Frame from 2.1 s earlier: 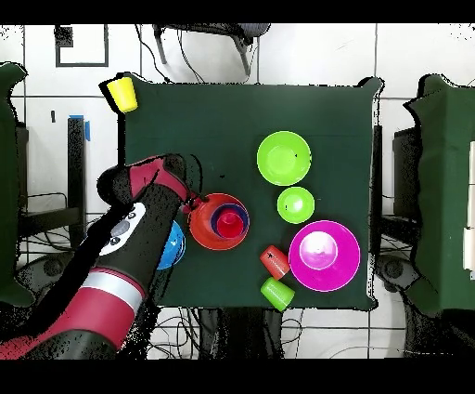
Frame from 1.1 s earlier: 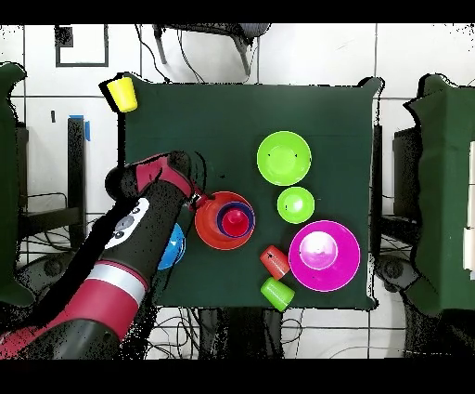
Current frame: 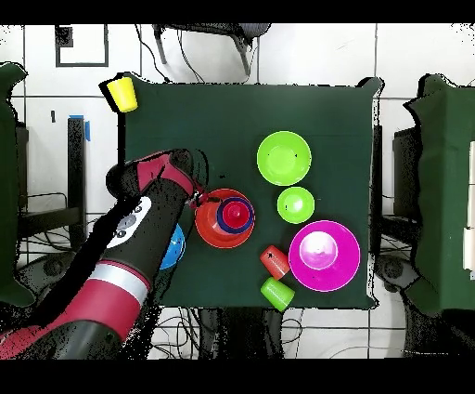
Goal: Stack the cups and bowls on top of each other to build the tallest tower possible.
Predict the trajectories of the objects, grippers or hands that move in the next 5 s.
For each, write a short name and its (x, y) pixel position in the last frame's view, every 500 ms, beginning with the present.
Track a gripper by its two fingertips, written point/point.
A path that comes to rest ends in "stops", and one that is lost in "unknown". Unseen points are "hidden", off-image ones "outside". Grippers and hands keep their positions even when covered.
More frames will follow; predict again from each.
gripper: (211, 188)/(219, 197) (212, 181)/(219, 191) (202, 178)/(210, 190) (193, 178)/(200, 192) (199, 172)/(207, 187) (263, 150)/(272, 165) (301, 135)/(315, 147) (294, 132)/(306, 142) (267, 135)/(279, 143) (249, 124)/(261, 132) (241, 122)/(254, 130)

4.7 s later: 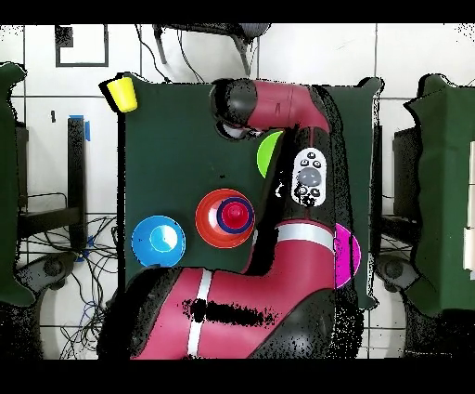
gripper: (245, 122)/(257, 130) (238, 124)/(250, 132) (229, 128)/(242, 135) (230, 127)/(243, 133) (251, 116)/(265, 123) (274, 112)/(288, 119) (275, 123)/(288, 129) (276, 134)/(288, 140) (275, 135)/(287, 141) (276, 130)/(288, 137) (276, 130)/(288, 137)

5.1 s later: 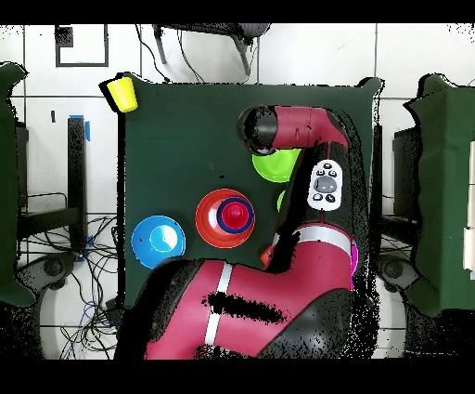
large green bowl: (279, 155) (280, 157) (281, 158) (281, 158) (281, 158) (282, 158) (283, 158) (284, 158) (286, 159) (288, 160) (281, 167)
gripper: (276, 131)/(288, 137) (276, 130)/(288, 137) (264, 128)/(277, 135) (256, 127)/(269, 134) (262, 134)/(274, 140) (265, 139)/(277, 145) (263, 146)/(275, 152) (262, 151)/(274, 157) (269, 153)/(269, 153) (271, 149)/(271, 149) (264, 155)/(264, 155)

